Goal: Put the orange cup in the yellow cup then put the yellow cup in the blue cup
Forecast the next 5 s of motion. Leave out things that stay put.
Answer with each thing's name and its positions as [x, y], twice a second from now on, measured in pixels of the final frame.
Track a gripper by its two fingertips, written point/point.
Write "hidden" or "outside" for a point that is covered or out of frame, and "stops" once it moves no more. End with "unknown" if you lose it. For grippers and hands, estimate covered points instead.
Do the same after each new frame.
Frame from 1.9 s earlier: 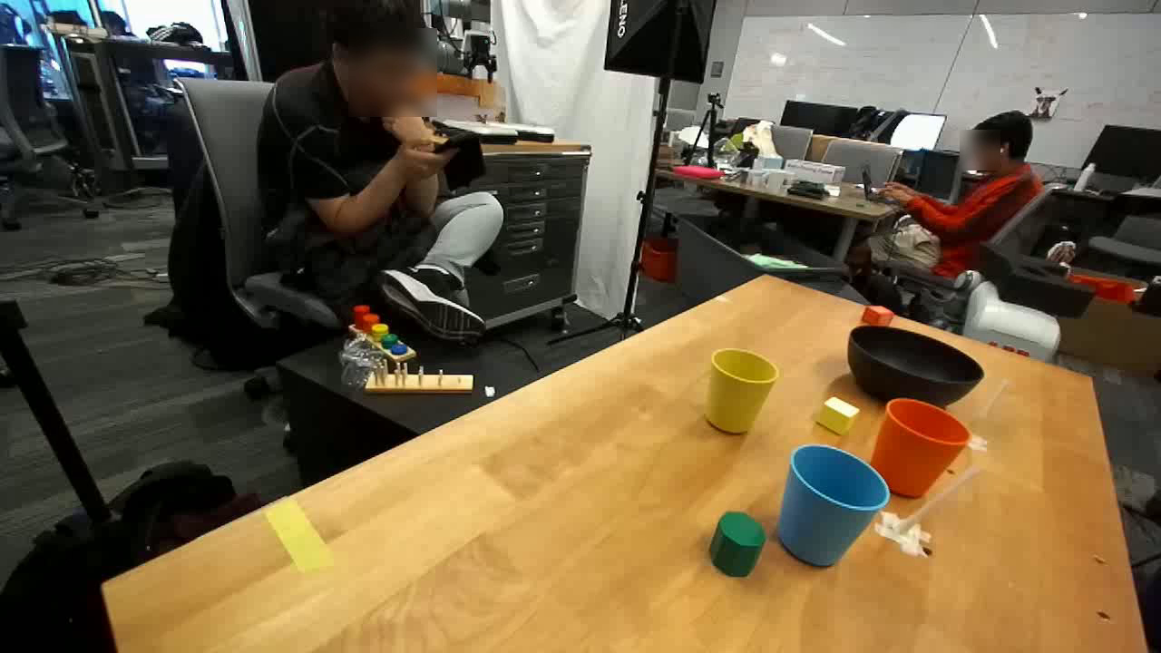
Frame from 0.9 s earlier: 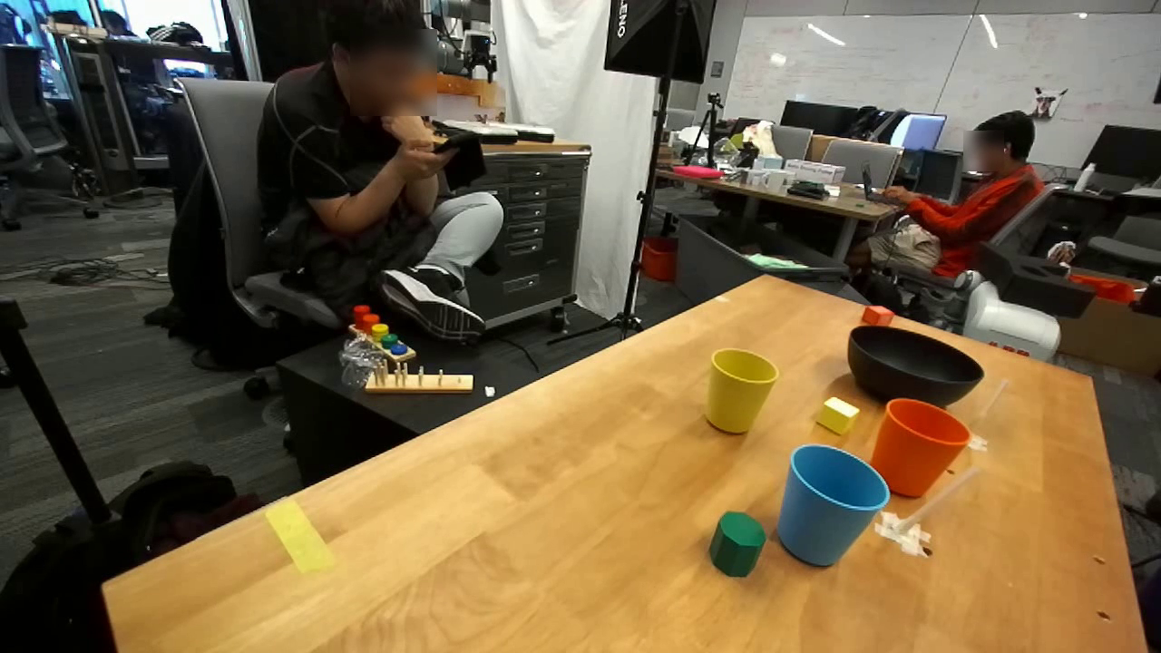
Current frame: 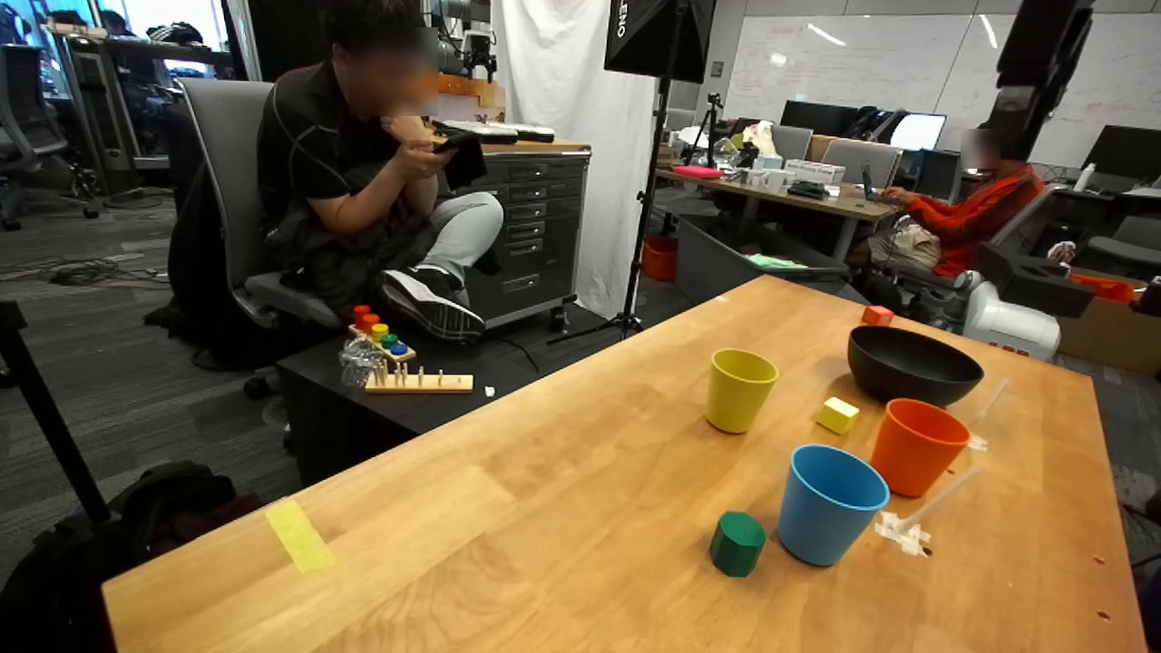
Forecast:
orange cup: [918, 448] [918, 448] [918, 448] [918, 448] [918, 448] [918, 448] [918, 448] [922, 449] [921, 445] [924, 398] [908, 272]
gripper: [1011, 160]/[999, 152] [979, 224]/[956, 224] [975, 274]/[940, 278] [968, 337]/[932, 349] [950, 386]/[912, 404] [936, 409]/[896, 430] [935, 425]/[902, 450] [926, 442]/[915, 451] [922, 442]/[920, 444] [921, 398]/[918, 399] [911, 252]/[908, 252]

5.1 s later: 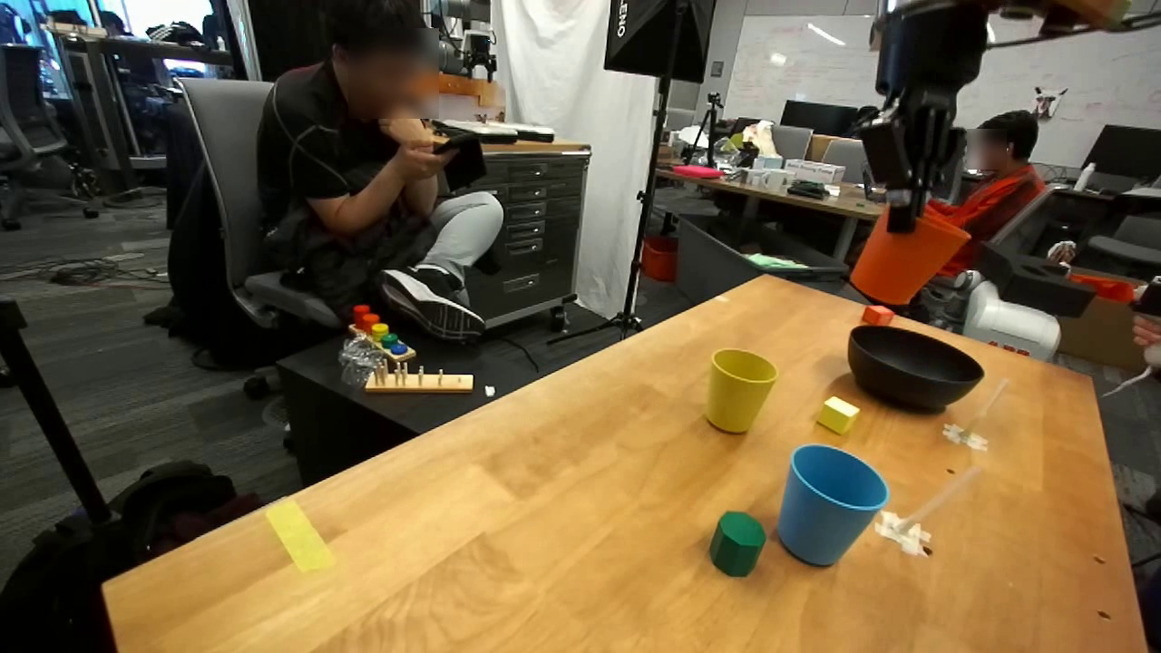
orange cup: [905, 254] [830, 189] [804, 203] [793, 237] [790, 280] [785, 311] [770, 333] [760, 353] [761, 372] stops
gripper: [906, 233]/[903, 233] [830, 160]/[827, 159] [797, 170]/[794, 169] [782, 212]/[779, 211] [780, 260]/[777, 260] [780, 294]/[777, 294] [762, 315]/[759, 316] [752, 336]/[749, 337] [753, 367]/[750, 368] [764, 372]/[734, 380] [772, 354]/[721, 369]

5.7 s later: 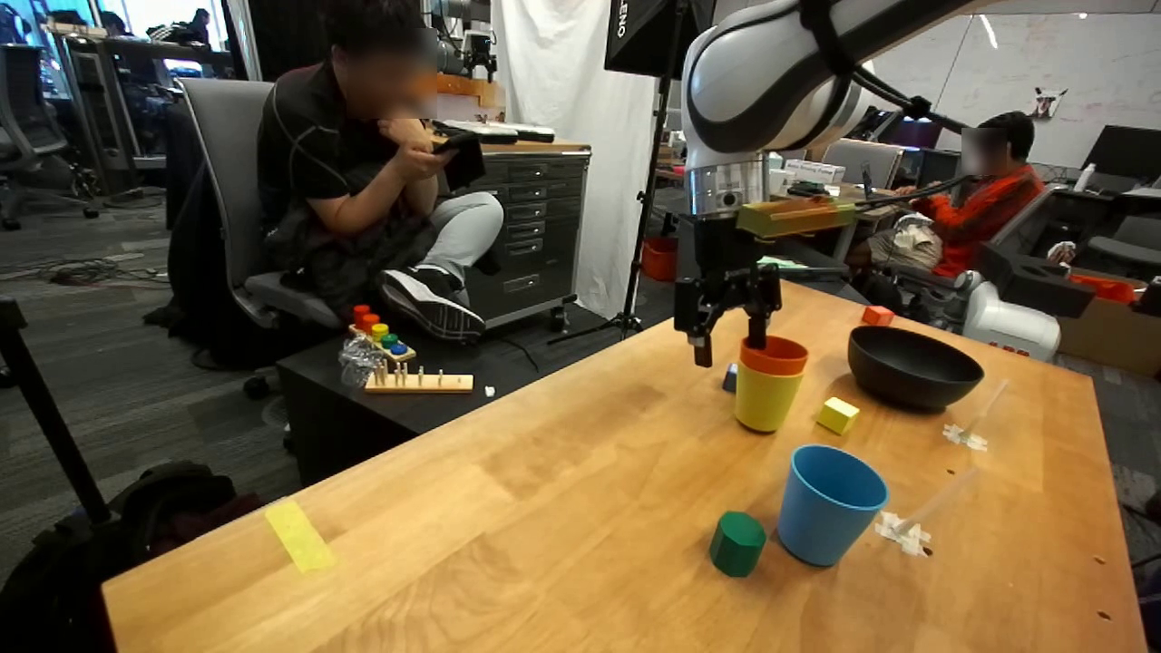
orange cup: [769, 377] [780, 375] [789, 374] [785, 375] [784, 374] [788, 375] [798, 375] [808, 375] [828, 375] [885, 371] [935, 370]
yellow cup: [767, 390] [776, 388] [783, 386] [782, 386] [782, 386] [784, 387] [794, 387] [805, 388] [823, 388] [878, 384] [925, 387]
gripper: [757, 349]/[707, 367] [790, 356]/[743, 378] [814, 350]/[785, 363] [806, 350]/[760, 373] [803, 354]/[758, 379] [800, 361]/[774, 376] [790, 372]/[787, 374] [794, 376]/[790, 378] [809, 377]/[805, 380] [876, 369]/[873, 371] [947, 371]/[948, 374]

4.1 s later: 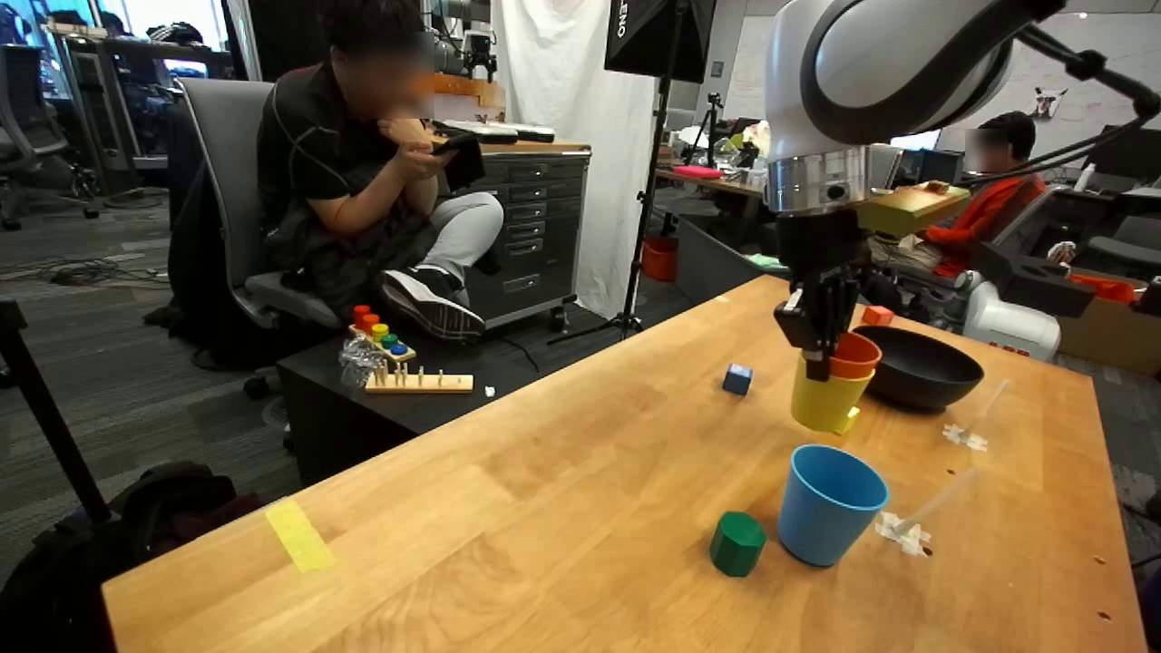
orange cup: [836, 375] [901, 370] [947, 370] [921, 392] [893, 416] [874, 446] [860, 470] [846, 471] [831, 468] stops
yellow cup: [831, 388] [894, 383] [936, 388] [909, 410] [880, 434] [863, 462] [851, 487] [837, 487] [824, 485] stops
gripper: [822, 376]/[819, 379] [899, 367]/[898, 370] [952, 375]/[952, 379] [933, 402]/[934, 407] [901, 427]/[902, 433] [884, 459]/[885, 465] [873, 486]/[874, 493] [856, 490]/[857, 496] [831, 477]/[834, 512] [834, 456]/[842, 527] [881, 432]/[901, 504]

